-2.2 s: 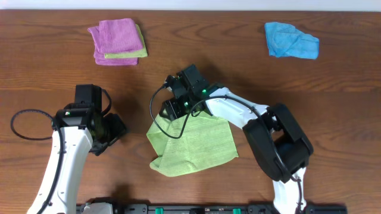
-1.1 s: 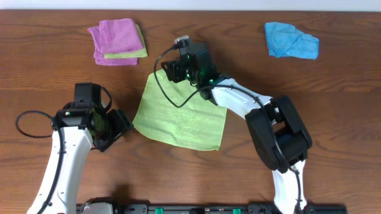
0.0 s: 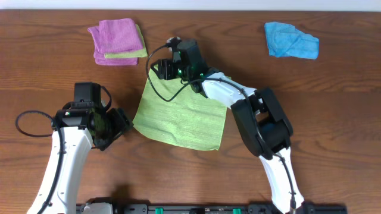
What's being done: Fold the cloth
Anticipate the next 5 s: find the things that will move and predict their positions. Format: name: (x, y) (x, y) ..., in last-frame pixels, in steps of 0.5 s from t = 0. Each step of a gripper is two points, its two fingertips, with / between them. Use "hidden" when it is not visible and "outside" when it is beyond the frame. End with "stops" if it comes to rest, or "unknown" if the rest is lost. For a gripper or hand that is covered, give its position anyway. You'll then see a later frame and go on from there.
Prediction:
light green cloth: (184, 107) (184, 107) (184, 107) (184, 107) (184, 109) (184, 112) (185, 114) stops
robot's left gripper: (114, 137)/(131, 123) (112, 134)/(132, 119) (125, 138)/(142, 125) (131, 129)/(145, 118) (146, 126)/(146, 126) (148, 138)/(149, 138) (155, 142)/(155, 141) stops
robot's right gripper: (151, 65)/(164, 64) (170, 77)/(186, 77) (205, 94)/(225, 90) (212, 118)/(230, 116) (212, 124)/(230, 124) (213, 145)/(231, 147) (212, 148)/(228, 151) (213, 147)/(227, 150) (214, 148)/(226, 153) (217, 147)/(226, 153) (225, 152)/(225, 152)

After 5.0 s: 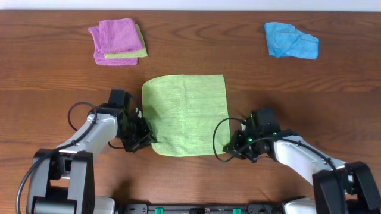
light green cloth: (185, 115) (189, 116) (190, 113) (188, 105) (188, 100) stops
robot's left gripper: (155, 142)/(156, 141) (156, 143)/(157, 143) (156, 133)/(157, 133) (151, 114)/(152, 114) (151, 98)/(152, 98) (153, 92)/(154, 92) (150, 92)/(153, 89) (141, 97)/(157, 83) (152, 90)/(152, 90) (153, 95)/(153, 95) (153, 97)/(153, 96)
robot's right gripper: (225, 152)/(225, 152) (238, 155)/(238, 155) (239, 134)/(239, 134) (232, 103)/(232, 103) (229, 91)/(229, 91) (228, 88)/(228, 88) (225, 89)/(225, 89) (219, 90)/(232, 91) (225, 95)/(242, 102) (216, 98)/(231, 109) (213, 100)/(226, 112)

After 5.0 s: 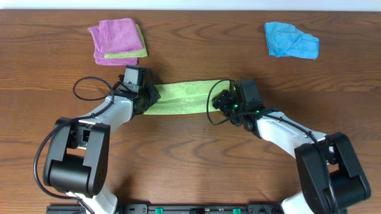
light green cloth: (187, 98) (186, 97) (186, 97) (185, 97) (180, 98) (175, 98) (171, 98) (165, 98) (163, 98) (161, 99) (160, 100)
robot's left gripper: (153, 97)/(153, 96) (153, 98)/(153, 98) (152, 98)/(153, 98) (152, 98)/(153, 98) (152, 98)/(153, 98) (152, 98)/(153, 98) (148, 98)/(149, 97) (127, 93)/(128, 93) (124, 92)/(125, 92) (118, 92)/(119, 92) (118, 92)/(118, 92)
robot's right gripper: (213, 100)/(226, 112) (215, 94)/(223, 102) (221, 99)/(221, 99) (214, 94)/(214, 94) (198, 88)/(198, 88) (187, 92)/(187, 92) (178, 87)/(178, 87) (165, 95)/(165, 95) (154, 97)/(154, 97) (148, 108)/(148, 108) (135, 122)/(151, 108)

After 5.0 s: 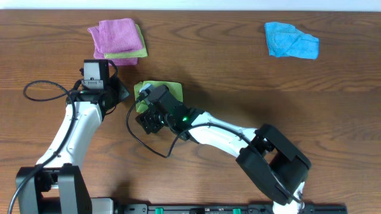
light green cloth: (160, 100) (160, 100) (160, 100) (160, 100) (160, 100) (160, 100) (160, 100) (162, 97) (160, 74) (144, 34) (132, 27)
robot's left gripper: (118, 92)/(118, 92) (107, 97)/(124, 86) (117, 107)/(134, 91) (133, 118)/(149, 102) (138, 122)/(149, 103) (143, 120)/(153, 102) (143, 119)/(152, 102) (150, 110)/(152, 106) (155, 76)/(156, 75) (137, 29)/(137, 28) (126, 8)/(126, 7)
robot's right gripper: (135, 121)/(151, 108) (139, 120)/(161, 103) (209, 109)/(236, 95) (248, 148)/(276, 139) stops

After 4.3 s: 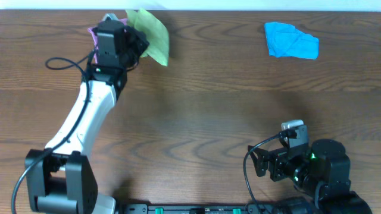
light green cloth: (148, 37) (136, 29) (124, 21) (123, 26) (123, 33) (119, 33) (116, 33) stops
robot's left gripper: (141, 34)/(142, 34) (129, 11)/(130, 11) (119, 16)/(119, 15) (113, 27)/(113, 27) (109, 40)/(110, 39) (97, 47)/(103, 38) (86, 45)/(102, 26) (88, 58)/(110, 37) (73, 117)/(102, 98) (76, 154)/(102, 137) (81, 160)/(106, 144)

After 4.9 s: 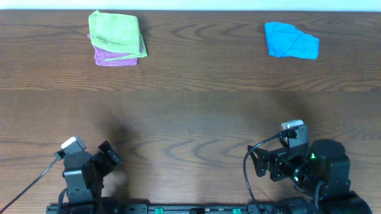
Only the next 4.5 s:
robot's left gripper: (82, 160)/(107, 143) (75, 172)/(102, 156) stops
robot's right gripper: (249, 148)/(278, 139) (249, 148)/(278, 139) (249, 148)/(278, 139) (249, 148)/(278, 139) (248, 160)/(277, 152) (255, 140)/(285, 135) (264, 141)/(295, 141) stops

